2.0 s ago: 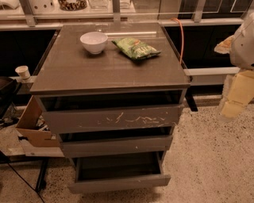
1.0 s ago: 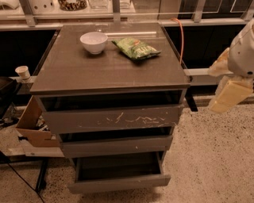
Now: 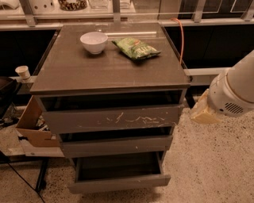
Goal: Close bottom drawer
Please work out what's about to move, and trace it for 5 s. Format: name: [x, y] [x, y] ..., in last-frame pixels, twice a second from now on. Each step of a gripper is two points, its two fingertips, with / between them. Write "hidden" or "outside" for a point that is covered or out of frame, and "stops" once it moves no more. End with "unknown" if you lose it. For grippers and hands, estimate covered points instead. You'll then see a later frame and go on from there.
robot gripper: [191, 112]/[191, 117] [189, 118]/[188, 123] [182, 135]/[181, 140] [172, 152]/[171, 157] [167, 160]/[166, 165] [164, 166]/[164, 171] [160, 176]/[159, 180] [160, 178]/[159, 182] [158, 182]/[158, 186] [157, 186]/[156, 190] [156, 192]/[156, 195]

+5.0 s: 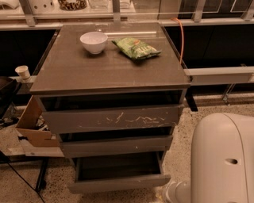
robot gripper: [156, 192]/[156, 195] [156, 193]/[156, 197] [156, 197]/[154, 201] [154, 200]/[152, 201] [153, 200]/[151, 201] [151, 199]/[150, 201] [146, 195]/[145, 199] [144, 193]/[143, 197] [142, 192]/[141, 195] [141, 189]/[140, 193] [140, 186]/[139, 189]

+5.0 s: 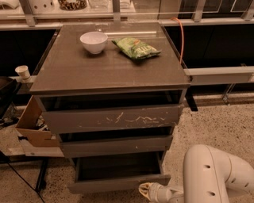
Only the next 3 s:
gray wooden drawer: [119, 173] [119, 172] [119, 170] [118, 167] [118, 165] [118, 164] [117, 163]
robot gripper: [140, 186]/[139, 189] [137, 182]/[136, 185] [134, 178]/[133, 182] [132, 174]/[131, 177] [130, 171]/[129, 174] [128, 168]/[127, 171] [127, 165]/[126, 168]

